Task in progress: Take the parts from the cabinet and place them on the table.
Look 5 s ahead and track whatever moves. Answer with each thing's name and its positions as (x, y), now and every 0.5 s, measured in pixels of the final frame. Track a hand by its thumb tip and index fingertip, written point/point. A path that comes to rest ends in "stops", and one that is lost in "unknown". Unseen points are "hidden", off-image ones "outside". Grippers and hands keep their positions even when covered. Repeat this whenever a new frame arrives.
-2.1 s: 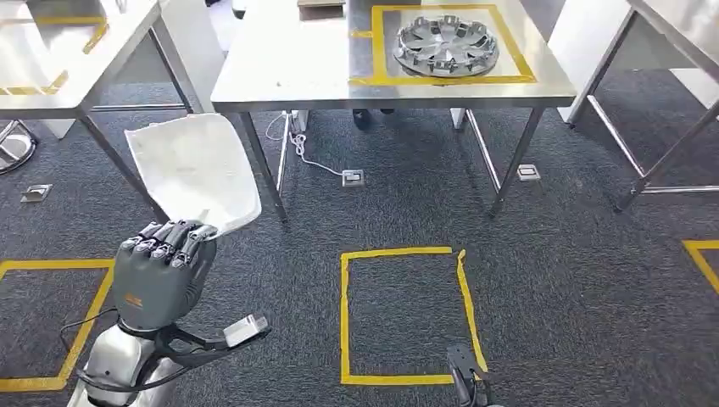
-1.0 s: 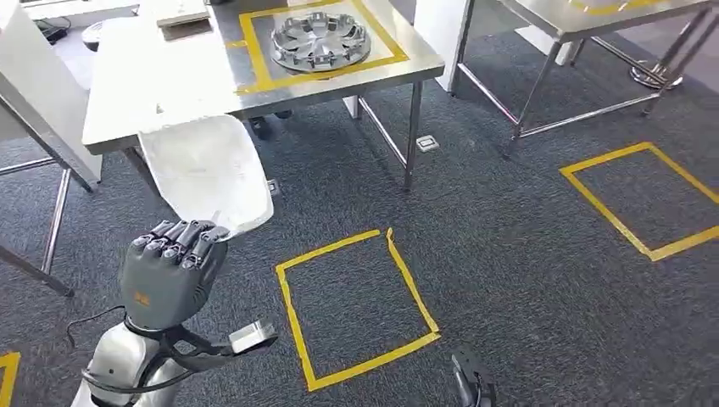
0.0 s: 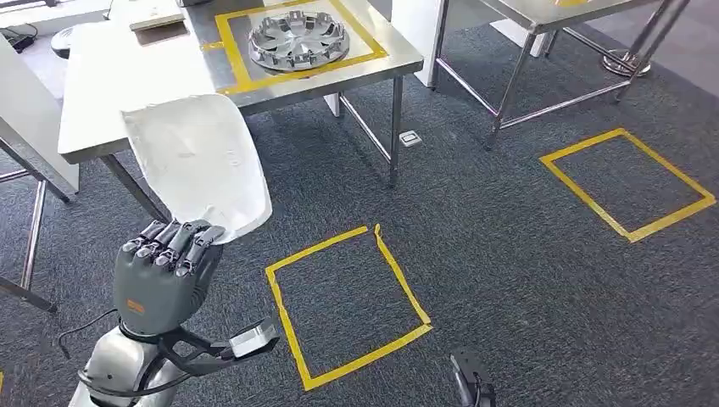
white curved plastic part: (198, 165) (190, 166) (183, 168) (180, 177) (171, 179) (167, 179) (164, 178) (162, 179) (158, 180) stops
left robot hand: (208, 220)/(221, 229) (202, 222)/(215, 231) (196, 224)/(209, 234) (195, 230)/(209, 241) (187, 233)/(201, 242) (185, 233)/(198, 242) (184, 232)/(198, 242) (182, 234)/(195, 243) (179, 235)/(191, 245) (174, 234)/(186, 243) (176, 230)/(188, 239)

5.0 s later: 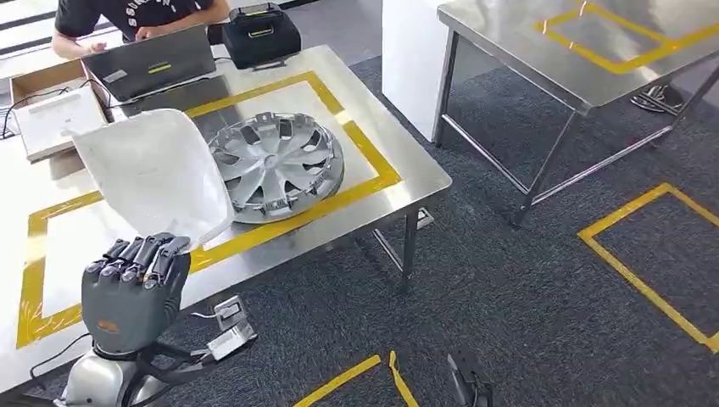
white curved plastic part: (154, 178) (148, 180) (126, 176) (104, 172) (87, 176) (81, 179) (82, 181) (107, 174) (148, 161) (174, 171) (190, 196)
left robot hand: (176, 230)/(188, 239) (174, 232)/(185, 241) (160, 222)/(169, 229) (145, 212)/(153, 217) (131, 207)/(138, 211) (125, 206)/(132, 210) (124, 205)/(130, 208) (142, 196)/(148, 196) (173, 180)/(180, 177) (198, 184)/(197, 162) (218, 200)/(202, 150)

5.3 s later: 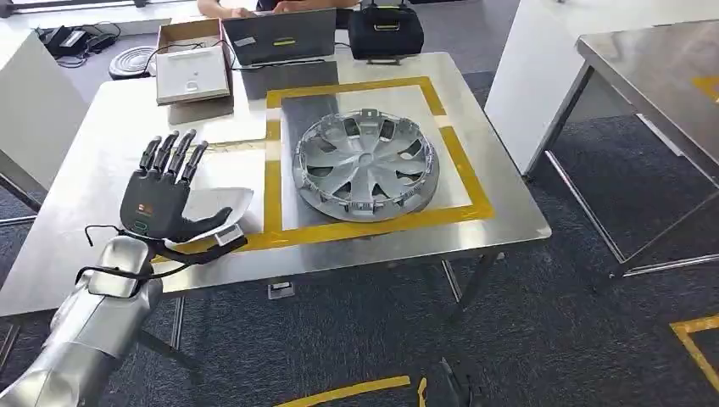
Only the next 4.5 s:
white curved plastic part: (200, 211) (189, 190) (184, 175) (191, 159) (202, 135) (204, 111) (207, 94) (209, 86) stops
left robot hand: (230, 209)/(206, 143) (220, 204)/(190, 135) (215, 200)/(183, 131) (209, 199)/(176, 129) (205, 198)/(171, 129) (203, 198)/(170, 131) (207, 200)/(176, 134) (206, 202)/(183, 137) (201, 204)/(181, 141) (207, 206)/(180, 144)
right robot hand: (451, 379)/(443, 359) (450, 379)/(442, 359) (451, 370)/(444, 350) (451, 364)/(445, 344) (451, 364)/(445, 344) (451, 363)/(446, 343) (451, 363)/(447, 345) (444, 368)/(449, 347) (439, 371)/(450, 347) (452, 363)/(451, 347)

